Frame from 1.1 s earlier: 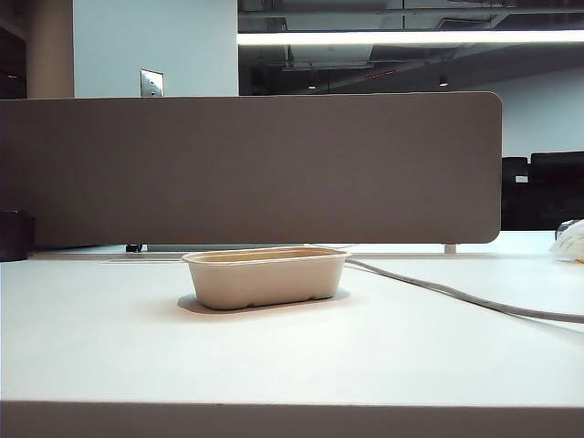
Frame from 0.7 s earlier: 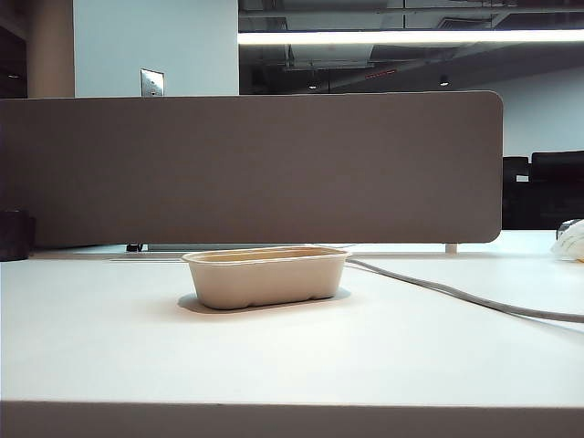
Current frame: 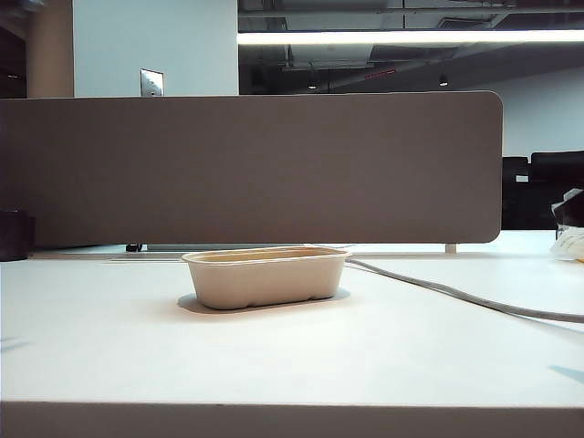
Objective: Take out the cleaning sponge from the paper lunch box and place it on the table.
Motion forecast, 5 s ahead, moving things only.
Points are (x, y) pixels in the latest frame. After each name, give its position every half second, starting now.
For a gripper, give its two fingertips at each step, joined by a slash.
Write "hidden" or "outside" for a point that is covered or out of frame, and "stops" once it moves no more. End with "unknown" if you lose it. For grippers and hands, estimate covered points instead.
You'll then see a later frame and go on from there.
yellow and green sponge: hidden hidden hidden (255, 276) hidden hidden (227, 233) (182, 190) (100, 239) (72, 272) (65, 299)
left gripper: outside (224, 141)/(210, 137) (279, 249)/(256, 244) (272, 279)/(255, 271) (258, 287)/(246, 279) (247, 280)/(242, 275) (231, 235)/(224, 229) (189, 189)/(183, 183) (110, 239)/(111, 233) (103, 198)/(97, 191) (125, 121)/(105, 113)
right gripper: (553, 208)/(566, 195) (560, 195)/(572, 183) (565, 190)/(577, 178) (565, 190)/(577, 178) (565, 190)/(577, 178) (565, 190)/(577, 178) (565, 189)/(577, 178) (565, 188)/(577, 177) outside outside outside

